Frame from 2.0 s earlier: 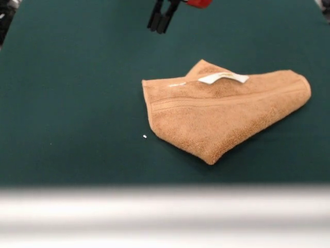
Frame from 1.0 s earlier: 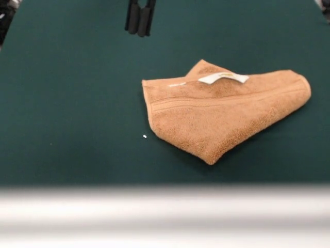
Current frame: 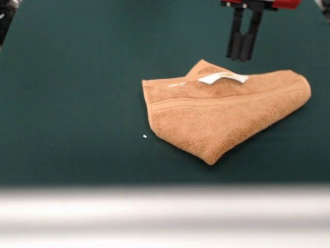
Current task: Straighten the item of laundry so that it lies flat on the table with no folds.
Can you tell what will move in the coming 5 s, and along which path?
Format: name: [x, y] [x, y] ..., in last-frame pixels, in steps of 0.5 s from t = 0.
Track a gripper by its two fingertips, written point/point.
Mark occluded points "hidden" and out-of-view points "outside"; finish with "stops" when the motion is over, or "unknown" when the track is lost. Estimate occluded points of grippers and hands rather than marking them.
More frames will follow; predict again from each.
red and black robot gripper: [233, 58]/[244, 60] [242, 82]/[252, 84] [229, 102]/[238, 103] [216, 109]/[224, 110] [211, 111]/[220, 113] [211, 111]/[219, 113] [209, 104]/[217, 106] [205, 99]/[212, 101] [205, 100]/[212, 102] [204, 101]/[212, 103] [200, 102]/[208, 103]

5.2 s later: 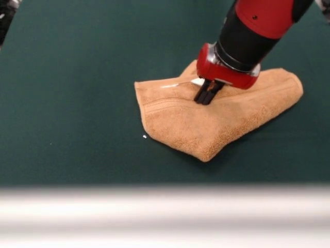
orange towel: [213, 105] [199, 106] [183, 105] [163, 102] [133, 98] [104, 93] [87, 90] stops
red and black robot gripper: [198, 102]/[206, 104] [184, 102]/[191, 104] [168, 101]/[176, 103] [149, 99]/[157, 101] [119, 94]/[126, 96] [83, 83]/[90, 86] [56, 72]/[64, 76] [70, 77]/[78, 80] [89, 82]/[97, 84] [93, 80]/[102, 82] [90, 73]/[99, 75]

